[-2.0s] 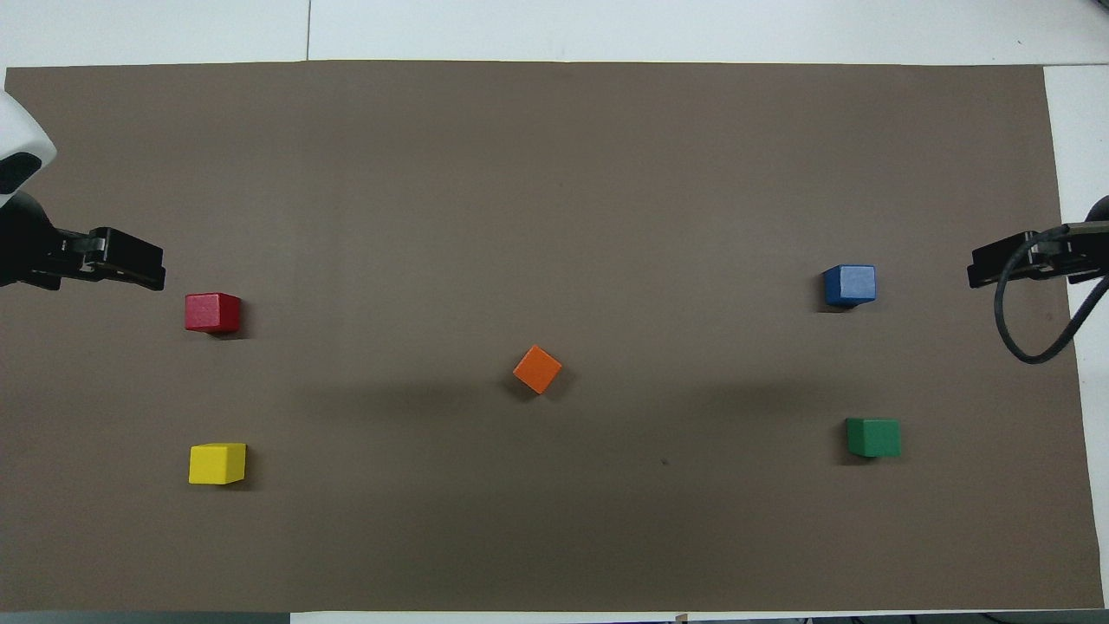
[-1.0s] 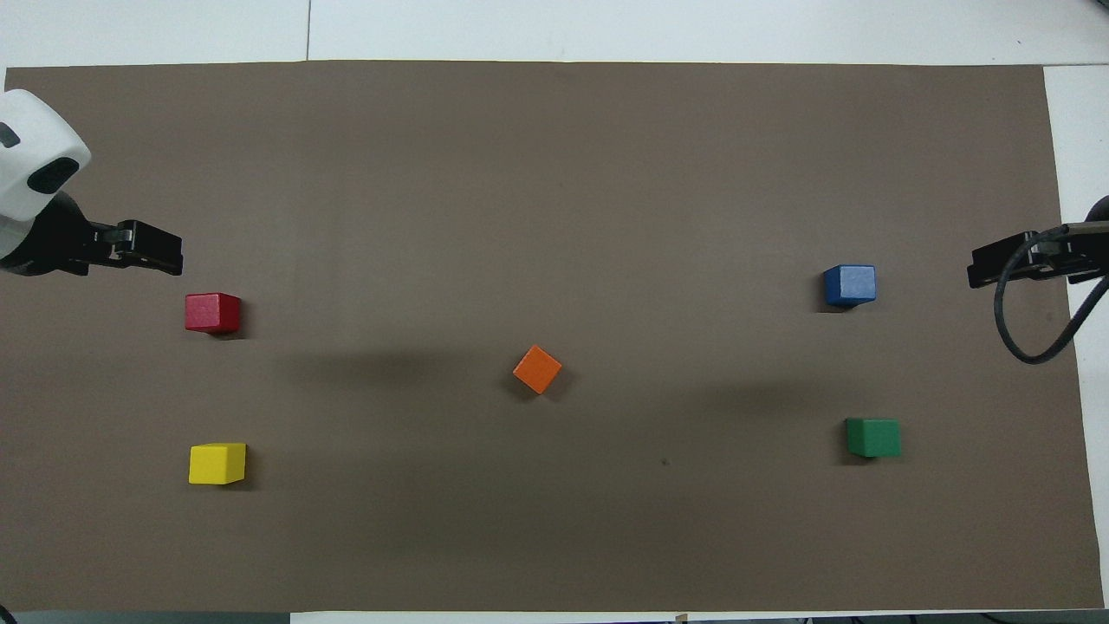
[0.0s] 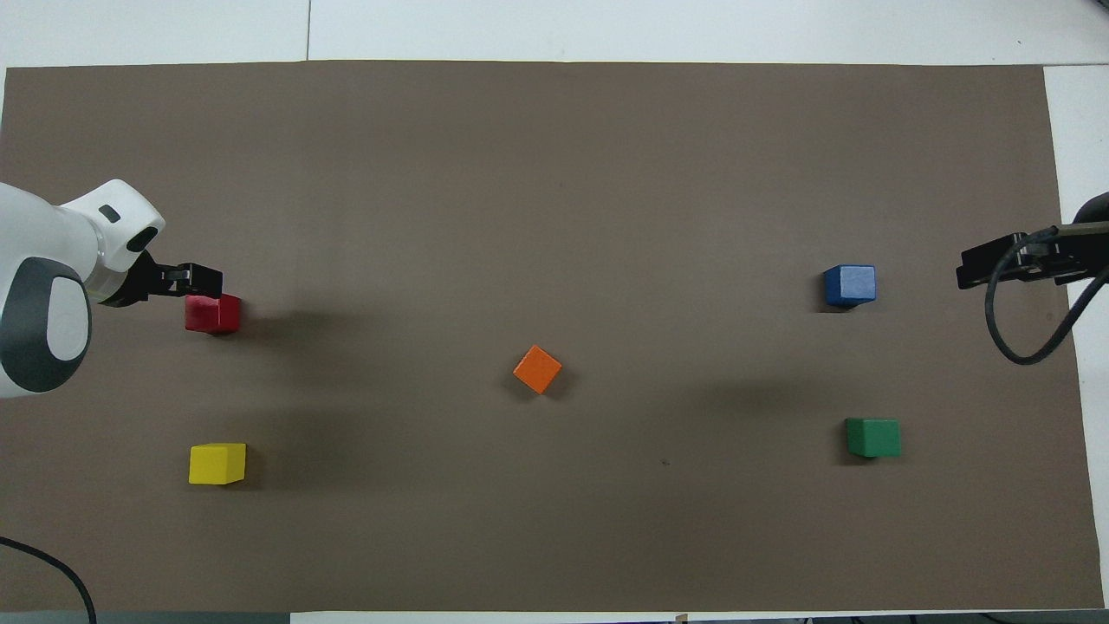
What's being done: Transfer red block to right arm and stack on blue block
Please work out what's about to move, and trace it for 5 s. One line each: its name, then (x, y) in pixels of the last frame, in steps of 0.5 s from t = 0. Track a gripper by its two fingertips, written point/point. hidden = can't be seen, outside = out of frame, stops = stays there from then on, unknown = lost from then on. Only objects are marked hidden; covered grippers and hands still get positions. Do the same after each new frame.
red block: (213, 314) (213, 314) (213, 314) (213, 314) (219, 311) (212, 300) (226, 292) (357, 274) (437, 277) (513, 280) (534, 293)
robot's left gripper: (207, 288)/(137, 290) (224, 296)/(158, 300) (234, 303)/(171, 308) (234, 309)/(172, 314) (236, 308)/(201, 315) (224, 286)/(190, 306) (250, 260)/(228, 301) (369, 248)/(364, 302) (467, 244)/(474, 297) (534, 259)/(546, 312) (546, 272)/(558, 325)
robot's right gripper: (1057, 274)/(967, 278) (943, 277)/(878, 275) (901, 288)/(883, 274) (842, 290)/(875, 269) (802, 281)/(868, 259) (742, 277)/(809, 255) (673, 288)/(741, 267) (601, 303)/(660, 282) (576, 304)/(630, 282) (531, 309)/(580, 289) (533, 307)/(583, 288)

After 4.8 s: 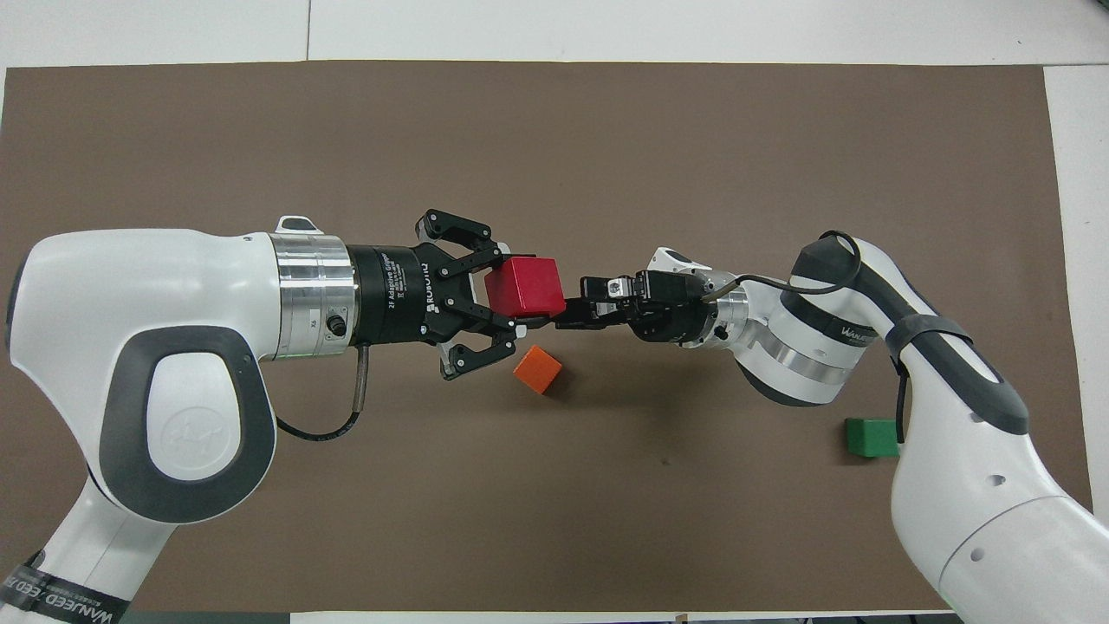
red block: (525, 288) (545, 299) (556, 305) (554, 304) (550, 303) (549, 296) (551, 272) (612, 262) (757, 261) (854, 274) (889, 271)
robot's left gripper: (534, 267)/(545, 320) (559, 278)/(573, 330) (564, 277)/(579, 329) (559, 274)/(573, 326) (552, 266)/(572, 335) (513, 239)/(537, 328) (399, 217)/(409, 305) (312, 270)/(284, 339) (220, 268)/(162, 321) (183, 292)/(104, 327) (153, 295)/(59, 319)
robot's right gripper: (534, 307)/(583, 287) (533, 306)/(581, 287) (521, 307)/(567, 288) (523, 293)/(552, 282) (521, 292)/(548, 280) (521, 286)/(546, 274) (529, 259)/(543, 242) (590, 254)/(588, 230) (777, 246)/(752, 230) (885, 258)/(845, 253) (901, 259)/(858, 260)

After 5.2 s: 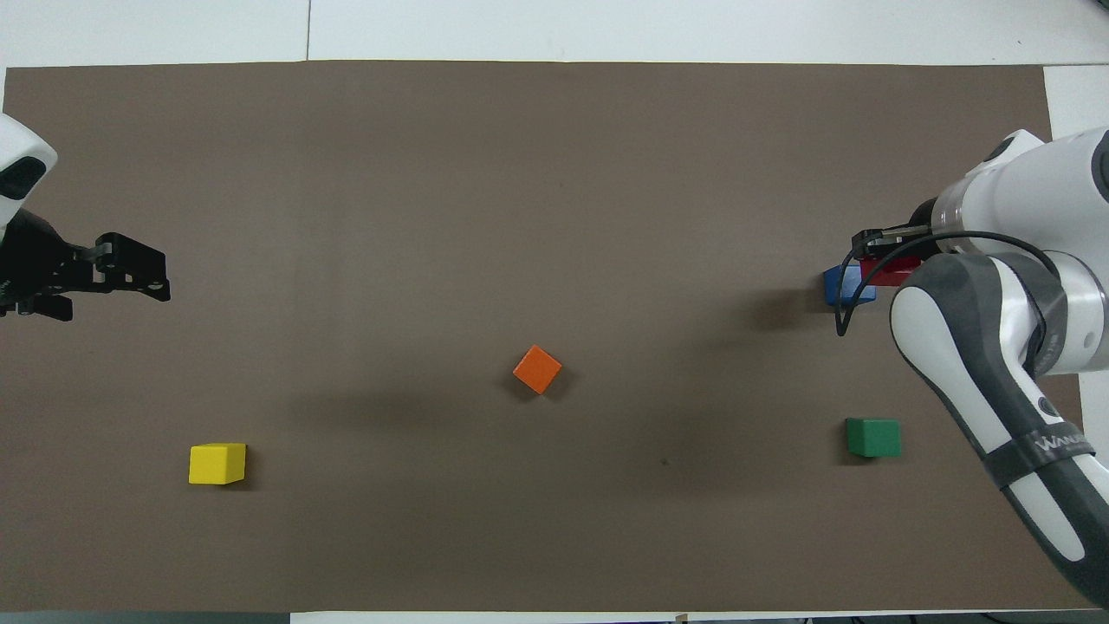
red block: (891, 265) (887, 264) (874, 281) stops
robot's left gripper: (154, 290)/(59, 309) (155, 293)/(62, 297) (165, 289)/(72, 290) (176, 278)/(83, 277) stops
robot's right gripper: (905, 248)/(862, 251) (895, 253)/(855, 257) (884, 269)/(845, 271) (882, 271)/(843, 272) (884, 271)/(845, 272) (884, 271)/(845, 271) (885, 269)/(846, 269) (885, 264)/(846, 265) (885, 264)/(846, 265) (890, 269)/(834, 270) (898, 268)/(834, 268)

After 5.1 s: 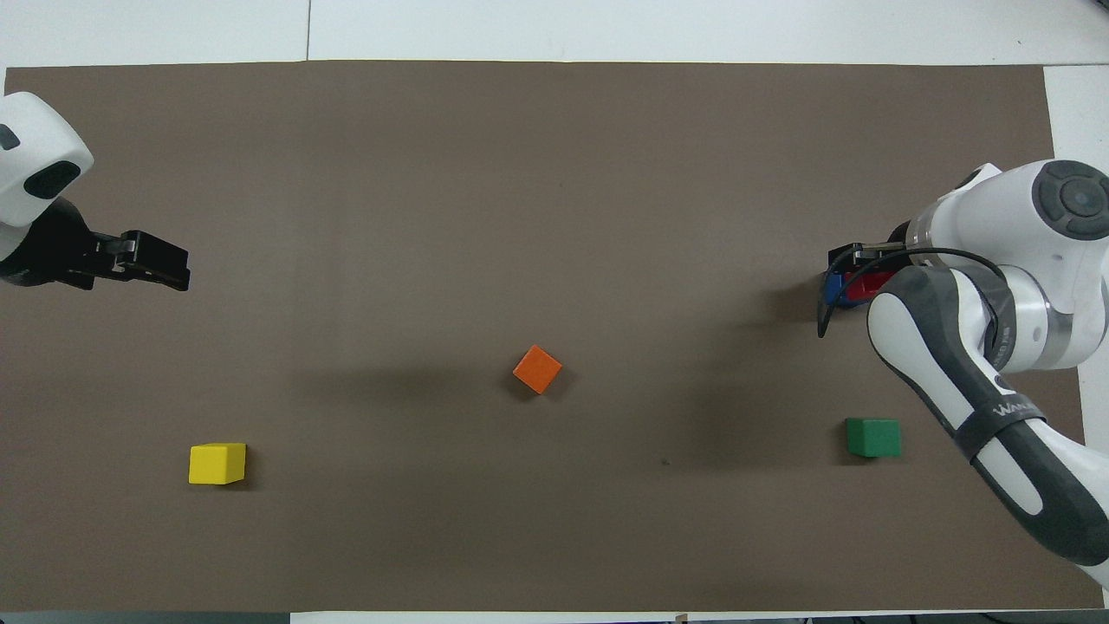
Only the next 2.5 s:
robot's right gripper: (904, 264)/(840, 264) (951, 260)/(876, 258) (1027, 292)/(939, 299) (1066, 283)/(973, 291) stops

